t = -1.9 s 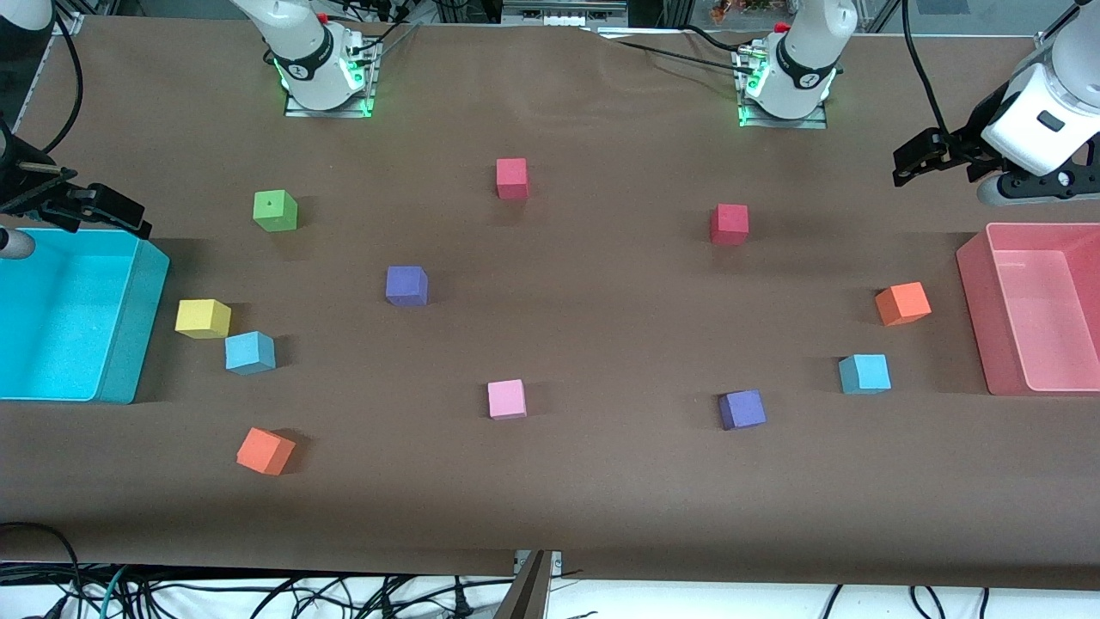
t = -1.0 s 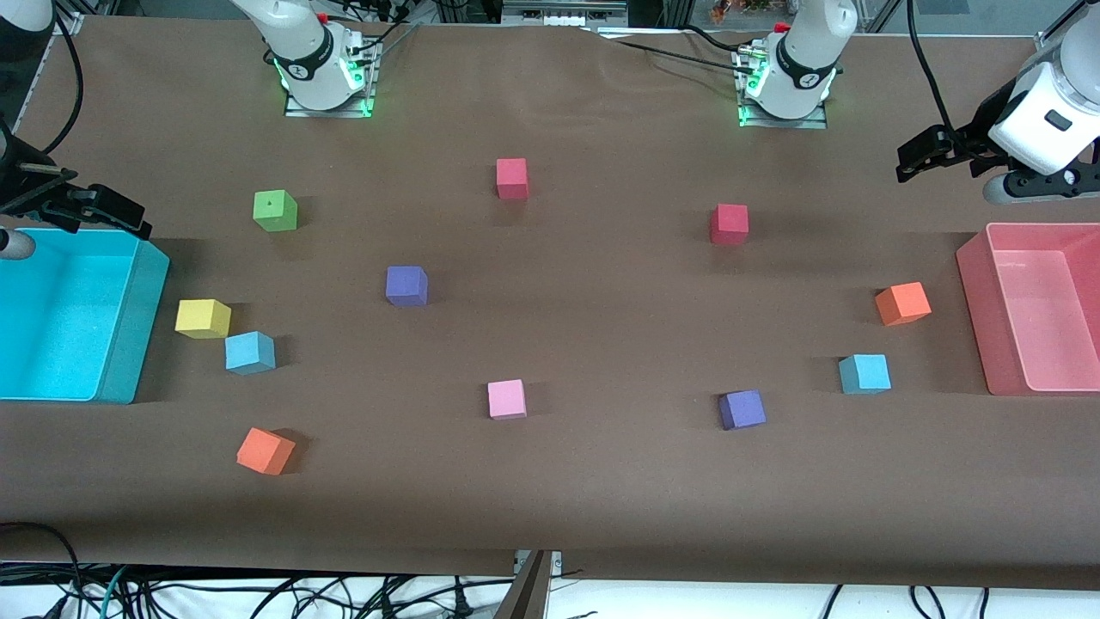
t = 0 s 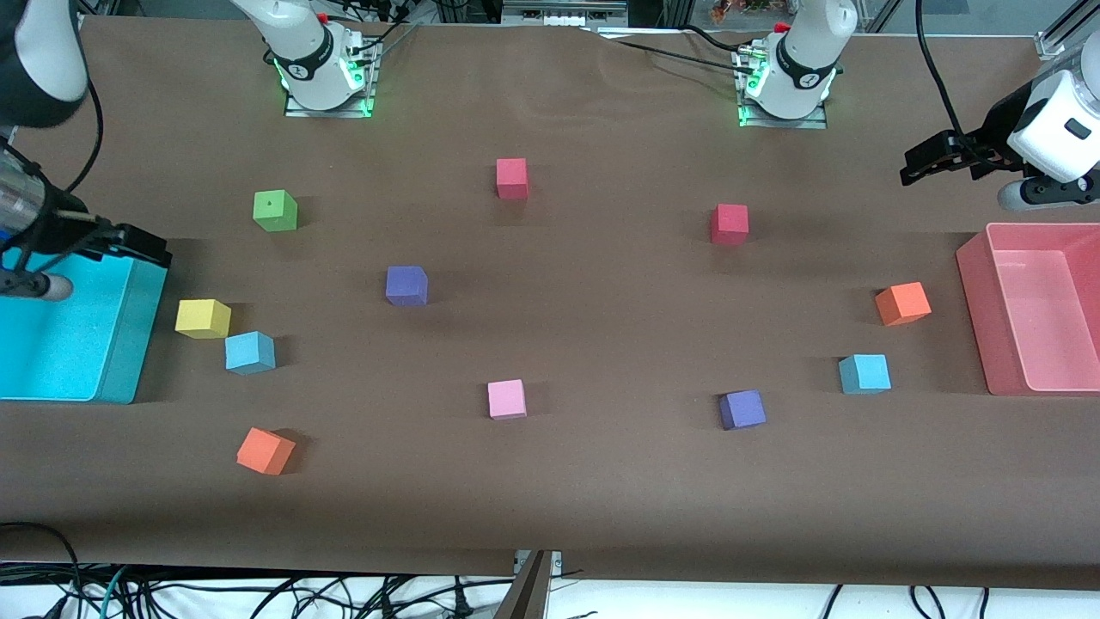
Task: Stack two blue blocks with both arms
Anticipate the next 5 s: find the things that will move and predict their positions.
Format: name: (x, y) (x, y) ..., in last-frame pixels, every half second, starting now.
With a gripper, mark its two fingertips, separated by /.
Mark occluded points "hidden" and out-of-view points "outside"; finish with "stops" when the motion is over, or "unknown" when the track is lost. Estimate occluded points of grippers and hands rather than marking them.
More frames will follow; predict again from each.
light blue block: (249, 352) (249, 352) (249, 352) (249, 352) (249, 352) (303, 328) (392, 300) (505, 283) (517, 292) stops
robot's left gripper: (904, 179)/(969, 173) (903, 180)/(967, 174) (901, 182)/(965, 176) (901, 182)/(965, 176) (901, 182)/(965, 176) (901, 182)/(965, 176) (902, 182)/(966, 176) (902, 188)/(965, 181) (905, 196)/(967, 189) (898, 255)/(956, 245) (862, 325)/(914, 318)
robot's right gripper: (104, 255)/(165, 261) (170, 324)/(225, 324) (220, 364)/(268, 359) (219, 358)/(266, 351) (230, 360)/(260, 355) (239, 339)/(271, 336) (385, 296)/(416, 298) (491, 274)/(519, 275) (497, 291)/(524, 293) (495, 292)/(536, 293) (488, 284)/(538, 285)

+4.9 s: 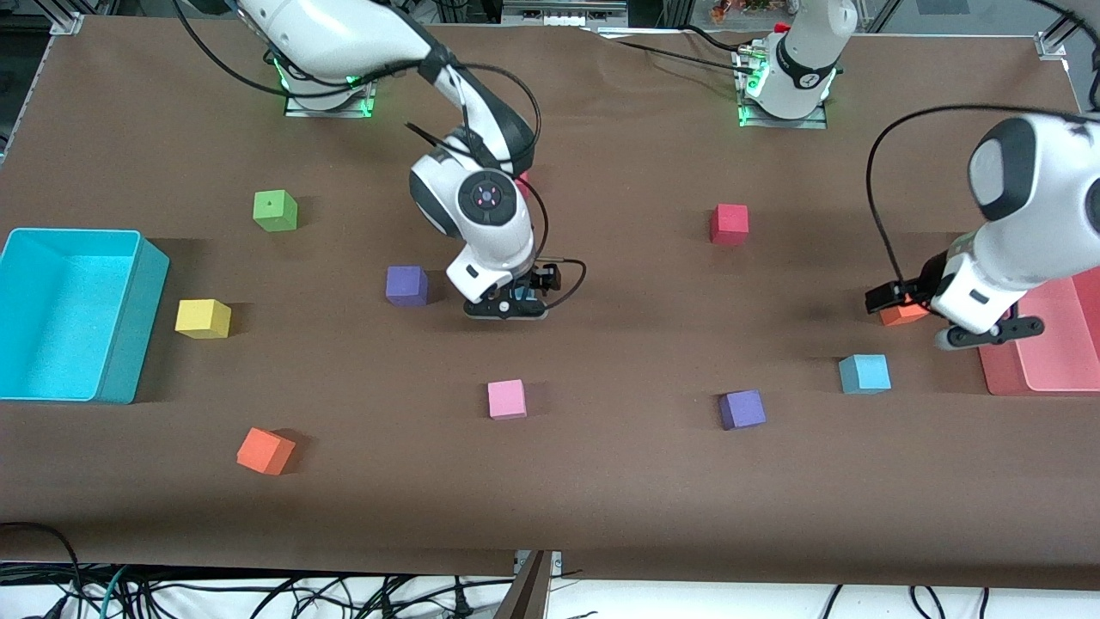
light blue block: (864, 373) (864, 373) (864, 374) (861, 370) (840, 346) (691, 300) (563, 268) (533, 279) (519, 277) stops
robot's left gripper: (868, 310)/(921, 302) (852, 364)/(899, 360) (839, 367)/(882, 365) (848, 373)/(875, 372) (825, 337)/(853, 335) (648, 277)/(676, 272) (545, 252)/(573, 252) (518, 273)/(545, 274) (510, 272)/(536, 274) stops
robot's right gripper: (493, 290)/(541, 291) (464, 262)/(518, 254) (467, 289)/(510, 262) (466, 261)/(497, 227) (454, 269)/(481, 232) (476, 270)/(500, 233) (487, 284)/(511, 248) stops

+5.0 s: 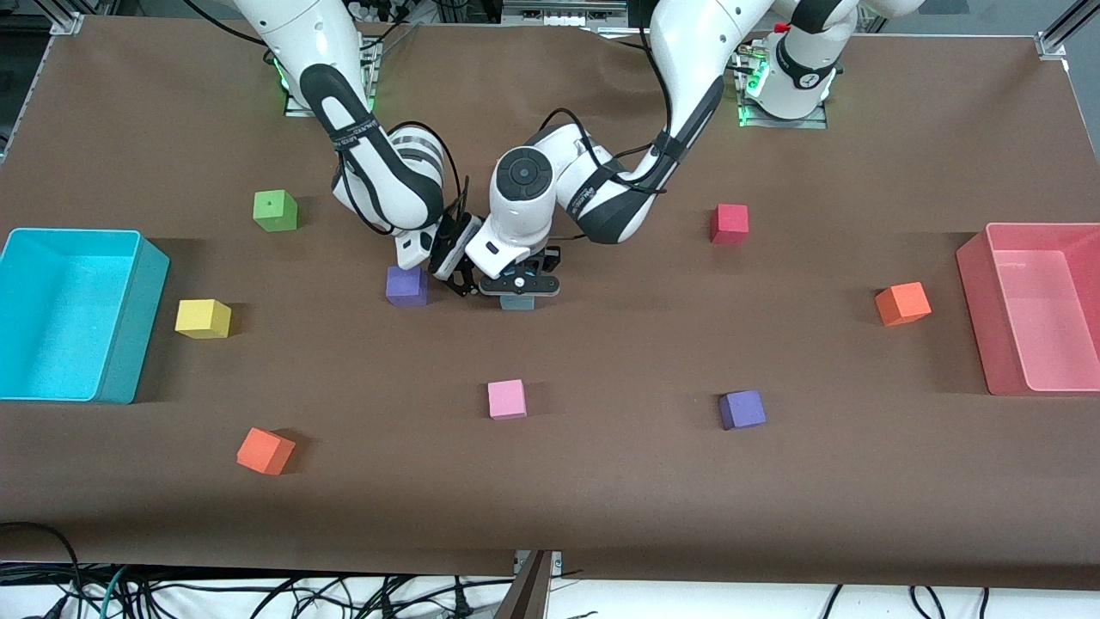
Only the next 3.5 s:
robot's left gripper: (502, 270)/(530, 271) (493, 271)/(540, 272) (500, 283)/(551, 281) (656, 300)/(710, 281) (855, 249)/(918, 233) (909, 206)/(976, 195) (926, 196)/(994, 192) (926, 190)/(995, 187)
robot's right gripper: (489, 292)/(513, 255) (487, 294)/(511, 257) (473, 301)/(499, 265) (459, 286)/(488, 251) (452, 276)/(477, 244) (377, 275)/(394, 246) (265, 272)/(305, 250) (137, 246)/(202, 244)

